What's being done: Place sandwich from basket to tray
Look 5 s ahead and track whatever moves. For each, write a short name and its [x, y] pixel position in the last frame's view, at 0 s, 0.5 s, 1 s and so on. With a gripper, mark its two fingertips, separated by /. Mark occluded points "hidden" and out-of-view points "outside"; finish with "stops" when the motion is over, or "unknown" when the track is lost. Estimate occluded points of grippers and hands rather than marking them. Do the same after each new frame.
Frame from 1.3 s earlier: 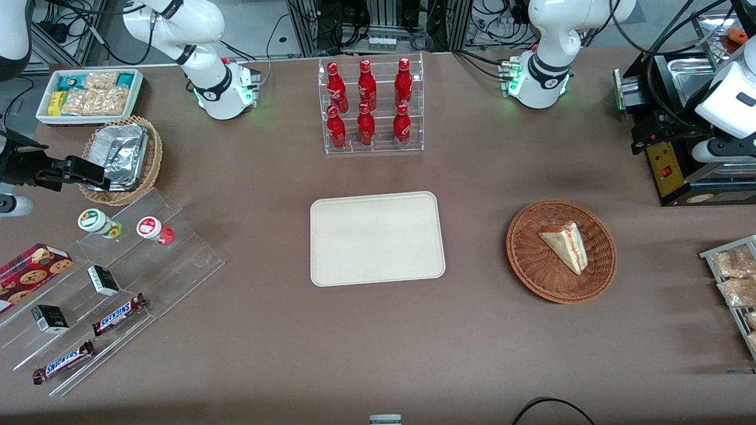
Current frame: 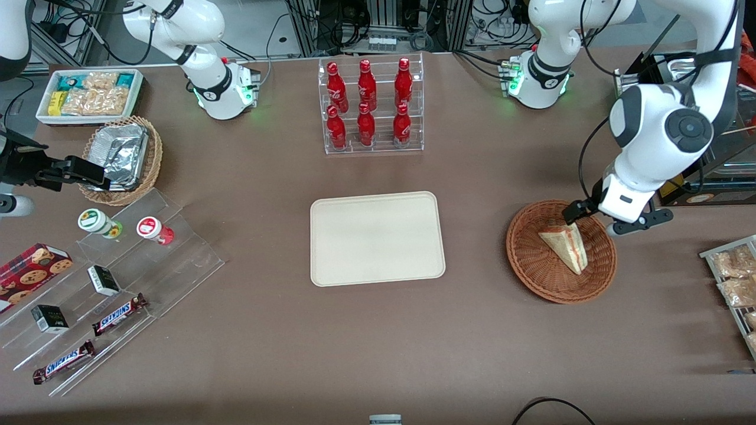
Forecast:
wrapped triangular sandwich: [567, 246] [567, 246] [567, 246] [567, 246] [564, 246] [525, 234] [487, 223] [436, 219] [391, 225] [381, 232] [377, 233]
gripper: [569, 221]/[602, 212] [561, 238]/[588, 224] [554, 238]/[581, 225] [552, 241]/[579, 228] [556, 242]/[570, 235] [574, 228]/[582, 224] [506, 202]/[513, 201] [424, 195]/[431, 195] [384, 211]/[390, 211] [376, 220]/[383, 220] [374, 221]/[382, 221]

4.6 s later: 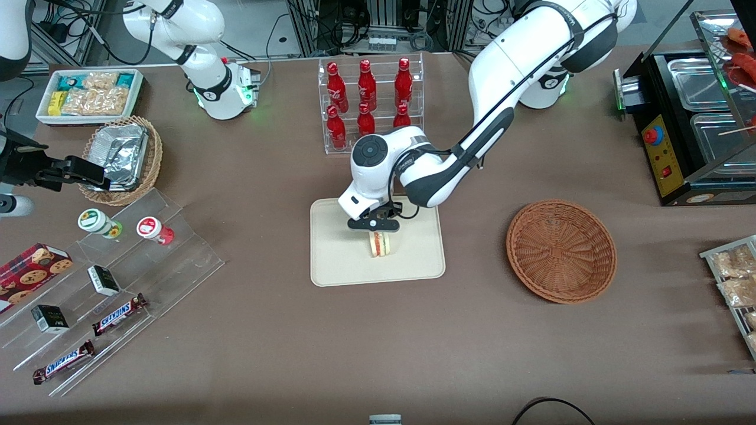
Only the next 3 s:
gripper: [376, 220]/[382, 220] [371, 221]/[384, 221] [367, 223]/[399, 220] [416, 214]/[453, 204] [487, 190]/[530, 184] [570, 177]/[617, 175] [630, 157]/[679, 154]

